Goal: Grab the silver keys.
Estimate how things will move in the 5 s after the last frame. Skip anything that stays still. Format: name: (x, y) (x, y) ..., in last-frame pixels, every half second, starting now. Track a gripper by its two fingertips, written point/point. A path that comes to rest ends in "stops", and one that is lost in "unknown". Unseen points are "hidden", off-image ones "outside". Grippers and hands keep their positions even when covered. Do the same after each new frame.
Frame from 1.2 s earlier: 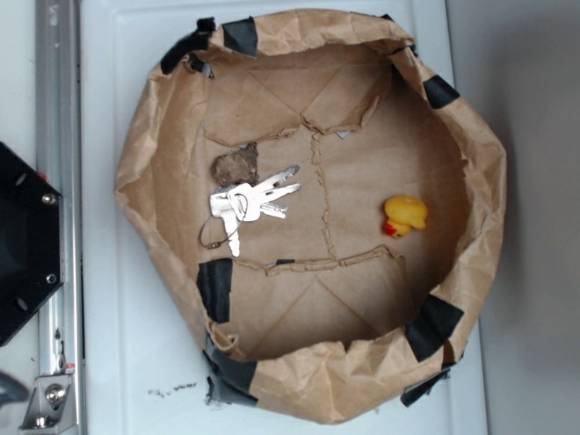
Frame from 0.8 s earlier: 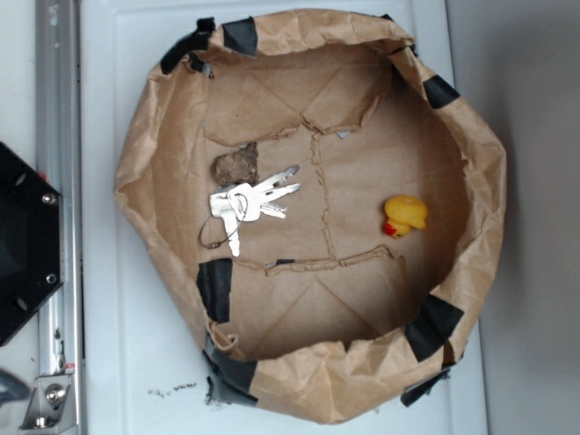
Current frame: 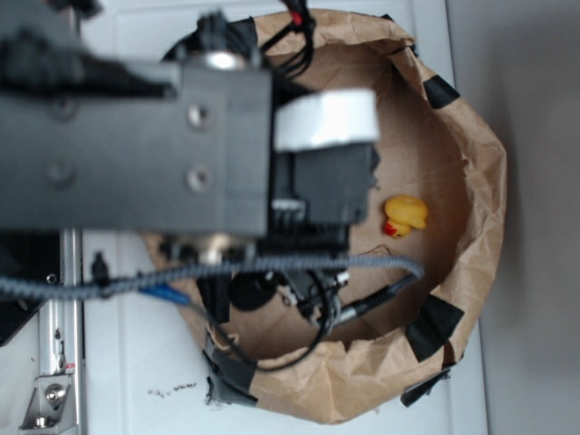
silver keys: hidden hidden (247, 203) (247, 203) (247, 203) (247, 203) (247, 203) hidden hidden (343, 188) hidden
robot's right gripper: (254, 177)/(300, 277) (262, 178)/(298, 267) (226, 199)/(254, 281) (228, 204)/(253, 284) (230, 214)/(255, 290) (218, 224)/(238, 278) (216, 236)/(224, 258) (232, 235)/(240, 256) (296, 235)/(310, 258) (328, 219)/(344, 245) (363, 214)/(377, 239)

